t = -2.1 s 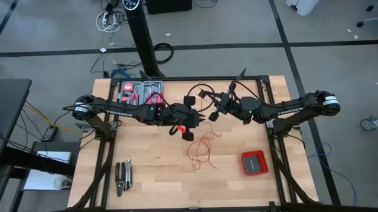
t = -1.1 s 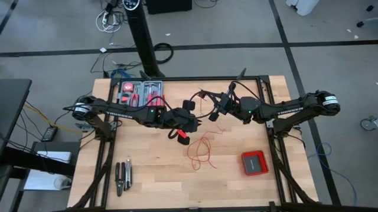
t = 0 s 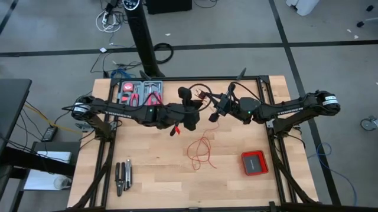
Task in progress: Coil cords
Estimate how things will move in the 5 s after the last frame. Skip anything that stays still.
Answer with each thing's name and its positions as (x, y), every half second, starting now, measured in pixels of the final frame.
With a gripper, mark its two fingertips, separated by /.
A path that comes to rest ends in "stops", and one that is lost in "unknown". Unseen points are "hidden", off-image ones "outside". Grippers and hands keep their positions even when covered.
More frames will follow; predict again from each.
black wire spool: (202, 95) (201, 97) (199, 107) (201, 108) (201, 109) (201, 110) (200, 111) (198, 111) (198, 110) (198, 106) (197, 99)
robot's left gripper: (202, 101)/(202, 103) (201, 98)/(201, 100) (202, 111)/(201, 114) (205, 119)/(205, 122) (199, 110)/(199, 112) (194, 106)/(195, 109) (194, 104)/(195, 109) (195, 108)/(195, 108) (195, 107)/(195, 107) (194, 105)/(194, 105) (192, 98)/(192, 98)
robot's right gripper: (206, 93)/(206, 93) (206, 95)/(206, 95) (202, 104)/(202, 104) (203, 105)/(203, 105) (204, 107)/(204, 107) (204, 109)/(204, 109) (201, 109)/(201, 109) (198, 109)/(198, 108) (198, 111)/(198, 106) (204, 104)/(205, 99) (204, 106)/(205, 100)

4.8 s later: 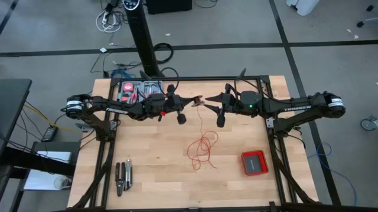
black wire spool: (197, 101) (197, 96) (195, 92) (194, 88) (196, 90) (197, 91) (195, 87) stops
robot's left gripper: (193, 100)/(193, 100) (192, 95)/(192, 95) (190, 91)/(190, 91) (189, 88)/(189, 88) (192, 90)/(192, 90) (193, 91)/(193, 91) (191, 87)/(191, 87) stops
robot's right gripper: (204, 105)/(205, 100) (204, 104)/(206, 99) (202, 106)/(205, 102) (201, 108)/(204, 104) (200, 104)/(203, 100) (201, 103)/(202, 100) (198, 106)/(198, 106) (193, 104)/(193, 104) (192, 103)/(192, 103) (192, 104)/(192, 104) (193, 107)/(193, 107)

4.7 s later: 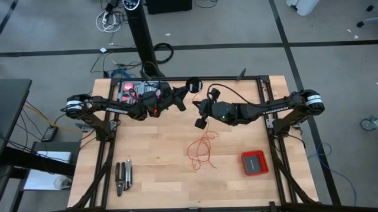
black wire spool: (194, 85) (194, 85) (194, 85) (195, 87) (195, 89) (196, 91) (197, 92) (198, 93) stops
robot's left gripper: (190, 86)/(190, 86) (189, 83)/(189, 83) (190, 85)/(190, 85) (192, 92)/(192, 92) (192, 94)/(192, 94) (192, 92)/(192, 92) (193, 93)/(193, 93) (193, 93)/(193, 93) (195, 95)/(195, 95) stops
robot's right gripper: (193, 102)/(193, 102) (192, 110)/(192, 110) (190, 110)/(190, 110) (188, 107)/(188, 107) (189, 109)/(189, 109) (189, 125)/(189, 120) (198, 126)/(198, 120) (203, 114)/(200, 111) (205, 107)/(203, 105) (202, 107)/(200, 106) (203, 112)/(203, 110)

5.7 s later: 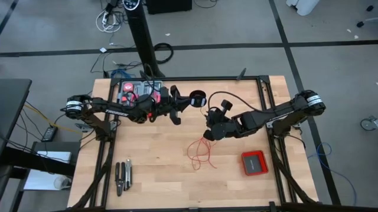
black wire spool: (198, 99) (198, 99) (198, 100) (198, 100) (198, 100) (198, 97) (197, 93) stops
robot's left gripper: (195, 98)/(195, 98) (195, 98)/(195, 98) (195, 99)/(195, 99) (195, 98)/(195, 99) (195, 99)/(195, 99) (195, 99)/(195, 99) (193, 93)/(193, 93) (191, 89)/(191, 89) (192, 92)/(192, 92) stops
robot's right gripper: (206, 115)/(207, 112) (210, 115)/(211, 113) (208, 121)/(209, 118) (206, 120)/(207, 117) (206, 120)/(207, 118) (207, 119)/(207, 118) (200, 111)/(200, 111) (191, 116)/(191, 116) (192, 113)/(192, 113) (200, 118)/(199, 114) (202, 108)/(200, 105)

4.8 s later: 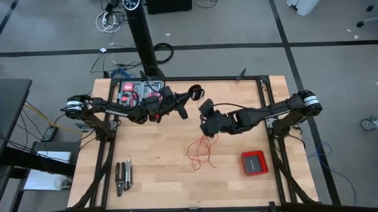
black wire spool: (196, 92) (197, 94) (198, 95) (198, 95) (198, 96) (199, 99) (200, 104) (201, 109) (201, 112) stops
robot's left gripper: (192, 93)/(192, 93) (193, 95)/(193, 95) (194, 95)/(194, 95) (194, 95)/(194, 95) (194, 95)/(194, 95) (196, 99)/(196, 99) (196, 102)/(196, 102) (197, 106)/(197, 106) (198, 110)/(198, 110) (198, 114)/(198, 114) (198, 111)/(198, 111)
robot's right gripper: (201, 112)/(200, 109) (201, 108)/(199, 106) (201, 106)/(198, 105) (200, 105)/(199, 105) (196, 111)/(196, 111) (192, 111)/(192, 111) (196, 108)/(196, 107) (202, 113)/(202, 112) (207, 116)/(207, 112) (205, 121)/(205, 116) (202, 119)/(203, 114)

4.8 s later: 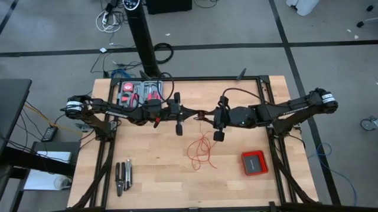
black wire spool: (201, 115) (201, 114) (201, 112) (201, 111) (201, 110) (201, 109) (199, 110) (198, 109) (197, 106) (194, 106) (195, 108)
robot's left gripper: (198, 113)/(198, 113) (197, 110)/(197, 110) (197, 109)/(198, 111) (190, 101)/(192, 108) (189, 102)/(191, 109) (193, 105)/(194, 112) (190, 103)/(191, 110) (188, 108)/(189, 114) (189, 108)/(190, 114) (192, 110)/(193, 116) (189, 110)/(189, 110)
robot's right gripper: (202, 119)/(203, 115) (202, 116)/(203, 112) (203, 115)/(203, 115) (204, 112)/(204, 112) (203, 113)/(203, 113) (203, 112)/(203, 112) (201, 111)/(201, 111) (203, 114)/(203, 114) (200, 109)/(200, 109) (196, 110)/(196, 110) (198, 112)/(198, 112)

